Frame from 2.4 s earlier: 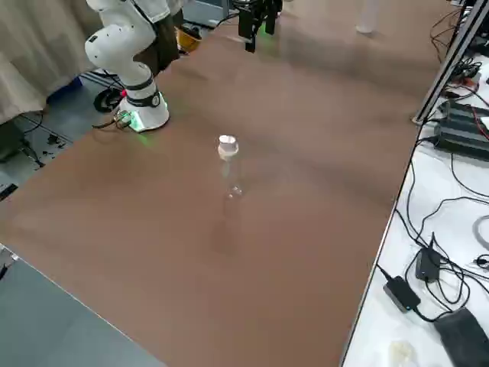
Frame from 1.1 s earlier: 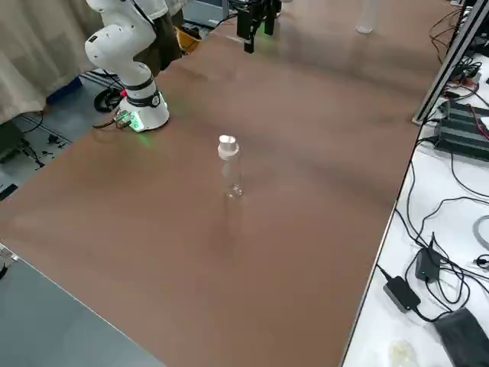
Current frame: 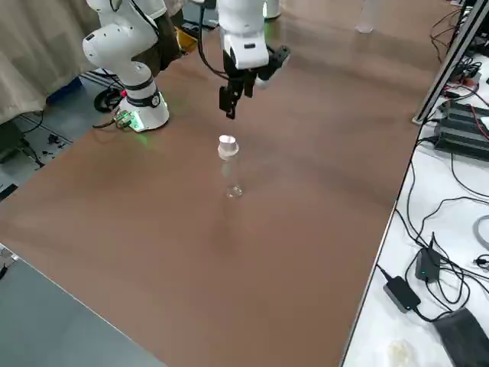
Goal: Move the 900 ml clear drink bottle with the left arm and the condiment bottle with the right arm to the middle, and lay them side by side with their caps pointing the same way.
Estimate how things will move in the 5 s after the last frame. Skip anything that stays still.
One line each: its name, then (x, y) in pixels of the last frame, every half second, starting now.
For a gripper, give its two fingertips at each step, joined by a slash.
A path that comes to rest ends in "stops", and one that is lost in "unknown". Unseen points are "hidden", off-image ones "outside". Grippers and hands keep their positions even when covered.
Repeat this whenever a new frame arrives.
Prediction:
small clear condiment bottle with white cap: (231, 167) (231, 167) (231, 167) (231, 167) (231, 167) (231, 167) (231, 167) (234, 165) (247, 150) (262, 132) (289, 98)
clear drink bottle with blue cap: (370, 5) (370, 5) (370, 5) (370, 5) (370, 5) (371, 4) (371, 5) (367, 11) (359, 24) (352, 36) (352, 38)
left gripper: (231, 118)/(248, 96) (226, 131)/(242, 109) (223, 140)/(238, 117) (221, 148)/(234, 124) (220, 154)/(231, 131) (222, 153)/(230, 136) (225, 152)/(230, 140) (227, 148)/(232, 139) (242, 131)/(247, 122) (258, 110)/(264, 103) (286, 75)/(294, 69)

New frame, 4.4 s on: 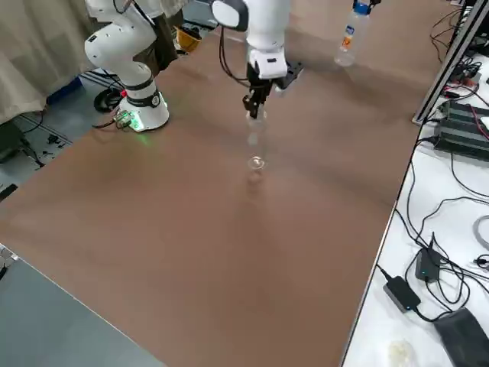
small clear condiment bottle with white cap: (257, 138) (283, 105) (303, 82) (312, 76) (321, 69) (325, 64) (322, 63) stops
left gripper: (253, 117)/(258, 109) (281, 82)/(288, 76) (301, 58)/(310, 54) (310, 51)/(320, 49) (320, 44)/(330, 44) (325, 41)/(335, 42) (322, 43)/(333, 43) (320, 42)/(335, 43) (318, 41)/(338, 42) (317, 41)/(340, 41) (319, 41)/(341, 38)

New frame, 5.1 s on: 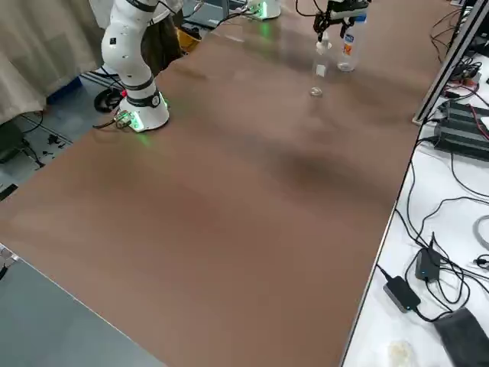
left gripper: (319, 41)/(342, 37) (321, 33)/(345, 28) (322, 26)/(349, 19) (329, 25)/(327, 16) (324, 27)/(328, 24) (316, 29)/(337, 35) (316, 33)/(335, 38) (316, 38)/(333, 42) (317, 41)/(330, 44) stops

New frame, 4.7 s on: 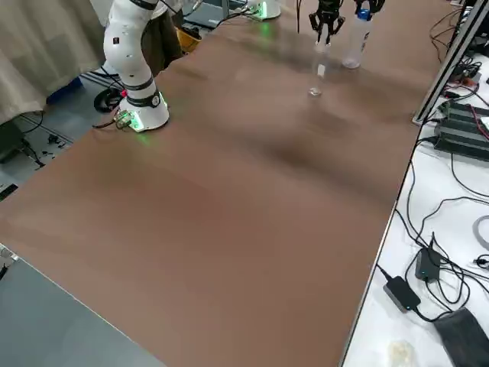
small clear condiment bottle with white cap: (319, 65) (322, 66) (326, 68) (332, 71) (333, 70) (332, 67) (334, 64) (336, 65) stops
left gripper: (318, 41)/(327, 44) (321, 41)/(329, 45) (325, 42)/(332, 46) (333, 43)/(336, 49) (336, 43)/(336, 49) (336, 41)/(334, 48) (338, 38)/(336, 44) (341, 36)/(338, 45) (344, 34)/(339, 45) (347, 31)/(340, 45) (348, 26)/(341, 43)
right gripper: (357, 13)/(370, 18) (356, 13)/(370, 18) (356, 13)/(371, 18) (355, 12)/(372, 19) (355, 9)/(374, 15) (354, 4)/(376, 10) outside outside outside outside outside

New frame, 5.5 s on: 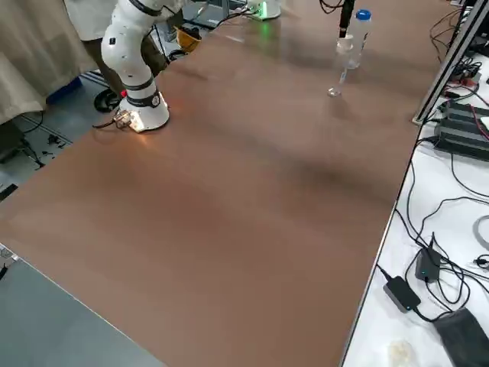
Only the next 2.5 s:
left gripper: (350, 21)/(342, 37) (332, 21)/(319, 36) (313, 21)/(296, 36) (293, 23)/(275, 39) (273, 25)/(254, 43) (278, 21)/(260, 40)

